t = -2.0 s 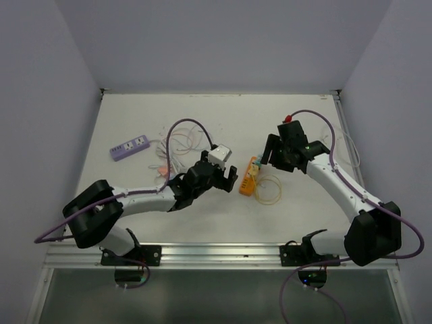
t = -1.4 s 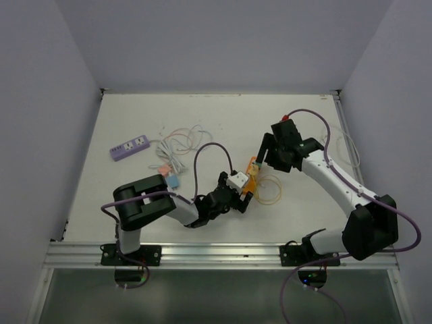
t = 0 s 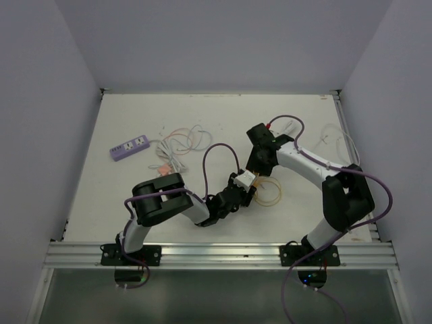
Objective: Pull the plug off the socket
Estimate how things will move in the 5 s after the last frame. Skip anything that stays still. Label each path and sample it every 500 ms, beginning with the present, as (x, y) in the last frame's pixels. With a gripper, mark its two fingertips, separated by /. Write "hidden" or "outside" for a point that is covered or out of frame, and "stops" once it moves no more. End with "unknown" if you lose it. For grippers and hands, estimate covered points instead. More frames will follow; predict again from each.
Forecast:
orange power strip: (250, 176) (251, 176) (251, 176) (252, 175) (254, 173) (254, 172) (255, 168) (254, 166) (248, 172) stops
robot's left gripper: (244, 181)/(255, 188) (244, 180)/(255, 188) (245, 180)/(256, 188) (245, 179)/(256, 186) (246, 179)/(257, 185) (245, 178)/(256, 184) (247, 175)/(258, 181) (246, 175)/(257, 180) (238, 178)/(249, 184) stops
robot's right gripper: (250, 171)/(259, 174) (251, 171)/(258, 174) (252, 171)/(259, 173) (253, 170)/(259, 172) (255, 169)/(261, 171) (253, 167)/(260, 169) (256, 163)/(262, 166) (255, 162)/(261, 165) (246, 161)/(258, 167) (247, 153)/(263, 160) (245, 159)/(260, 165)

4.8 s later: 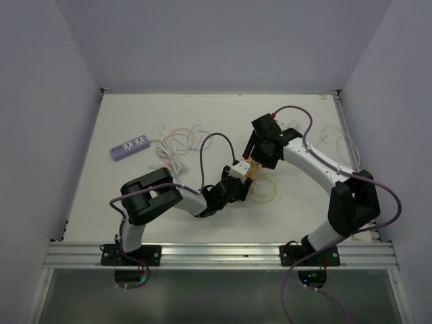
orange power strip: (247, 175) (247, 175) (248, 176) (251, 174) (253, 172) (254, 170) (252, 168) stops
yellow plug with cable: (251, 168) (251, 169) hidden hidden hidden hidden hidden hidden hidden (277, 189) (276, 187)
robot's left gripper: (235, 177)/(248, 185) (237, 177)/(249, 184) (241, 175)/(251, 182) (243, 174)/(253, 181) (245, 174)/(255, 181) (247, 173)/(258, 179) (245, 173)/(255, 178) (243, 172)/(253, 177) stops
robot's right gripper: (246, 158)/(262, 165) (245, 161)/(259, 167) (244, 163)/(256, 169) (250, 165)/(255, 167) (253, 164)/(257, 166) (256, 161)/(261, 164) (253, 150)/(257, 153) (261, 163)/(266, 165) (274, 182)/(280, 184) (271, 186)/(284, 190) (268, 177)/(286, 180)

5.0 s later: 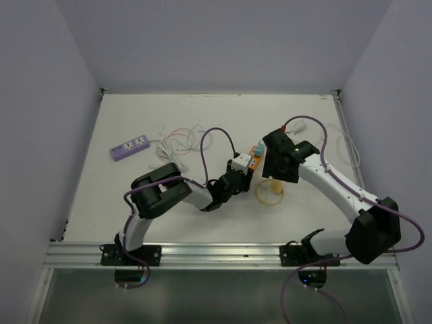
orange power strip: (251, 165) (251, 165) (251, 164) (251, 163) (251, 162) (252, 161) (254, 160) (257, 157) (258, 156) (256, 158) (252, 163)
robot's left gripper: (240, 171)/(251, 175) (240, 171)/(251, 175) (240, 170)/(251, 175) (240, 169)/(251, 173) (241, 168)/(252, 172) (241, 167)/(252, 172) (242, 166)/(253, 171) (245, 165)/(256, 169) (247, 164)/(257, 168) (243, 167)/(254, 171) (238, 171)/(249, 176)
robot's right gripper: (269, 176)/(286, 179) (262, 149)/(280, 154) (253, 142)/(269, 149) (250, 144)/(264, 150) (254, 147)/(261, 150) (254, 148)/(262, 151) (256, 147)/(261, 149) (258, 145)/(263, 147) (259, 143)/(265, 145) (257, 147)/(263, 149) (254, 154)/(259, 157)

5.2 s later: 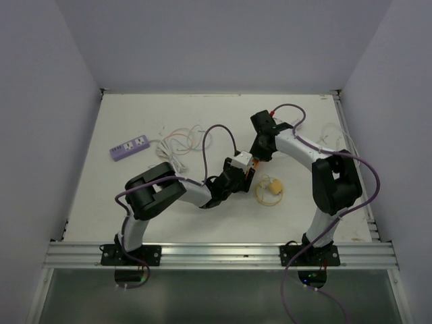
orange power strip: (251, 165) (250, 165) (251, 165) (251, 165) (255, 162) (257, 161) (258, 160) (257, 160) (256, 160) (253, 161) (243, 160)
teal plug with cable: hidden hidden hidden hidden hidden hidden hidden hidden hidden (265, 142) (272, 158)
robot's left gripper: (236, 170)/(250, 177) (236, 170)/(250, 177) (242, 168)/(252, 173) (242, 168)/(253, 173) (247, 168)/(257, 173) (249, 167)/(259, 172) (248, 167)/(259, 171) (247, 166)/(258, 170) (246, 166)/(257, 171) (244, 166)/(255, 170) (235, 162)/(245, 165)
robot's right gripper: (254, 157)/(259, 159) (253, 157)/(258, 160) (253, 158)/(258, 160) (253, 157)/(259, 159) (257, 155)/(262, 158) (259, 153)/(264, 155) (258, 152)/(264, 155) (256, 151)/(262, 153) (248, 146)/(254, 148) (263, 137)/(269, 139) (269, 164)/(275, 166)

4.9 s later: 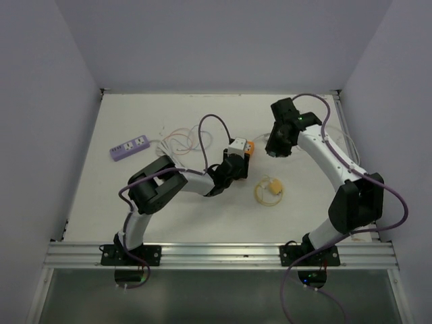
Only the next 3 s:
yellow plug with cable: (275, 187) (274, 196) stops
teal plug with cable: (273, 153) (267, 182) (262, 179) (259, 175) stops
robot's left gripper: (235, 163)/(246, 165) (233, 162)/(244, 165) (231, 162)/(243, 166) (220, 164)/(241, 171) (214, 132)/(238, 139) (128, 120)/(159, 123) (70, 147)/(101, 143)
robot's right gripper: (269, 153)/(275, 155) (264, 184)/(270, 185) (255, 180)/(272, 184) (258, 157)/(280, 161) (294, 145)/(322, 146) (325, 157)/(357, 158) (339, 164)/(373, 167)

